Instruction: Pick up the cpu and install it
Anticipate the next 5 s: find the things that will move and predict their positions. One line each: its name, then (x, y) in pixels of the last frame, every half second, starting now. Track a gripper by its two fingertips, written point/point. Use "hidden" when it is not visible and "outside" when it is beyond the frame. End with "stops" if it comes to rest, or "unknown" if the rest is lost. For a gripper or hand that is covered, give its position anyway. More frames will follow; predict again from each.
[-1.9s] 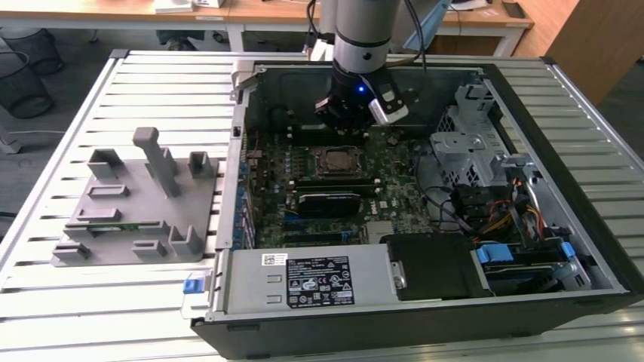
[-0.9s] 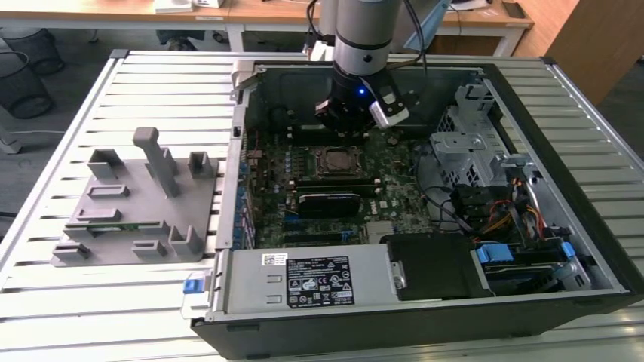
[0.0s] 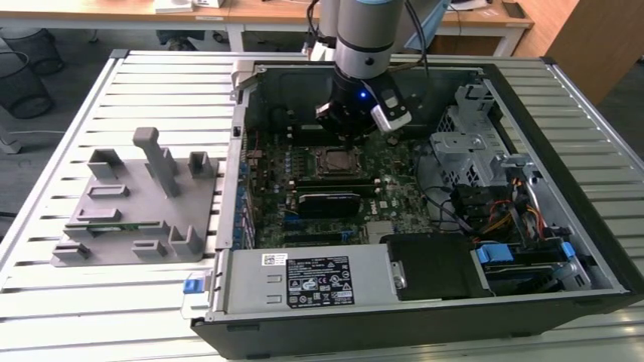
gripper: (346, 150)/(346, 150) (348, 142)/(347, 142) (348, 146)/(348, 146) (350, 154)/(349, 154) (350, 154)/(349, 154) (350, 155)/(350, 155) (351, 162)/(351, 162) (351, 169)/(351, 169) (339, 169)/(339, 169) (331, 170)/(331, 170) (330, 173)/(330, 173)

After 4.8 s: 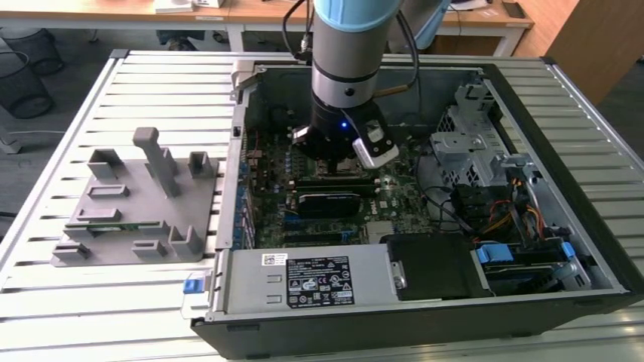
gripper: (331, 172)/(330, 172) (329, 174)/(329, 175) (328, 177)/(327, 177) (327, 178)/(327, 178) (327, 178)/(326, 178) (326, 180)/(325, 180) (325, 179)/(324, 179) (321, 179)/(321, 179) stops

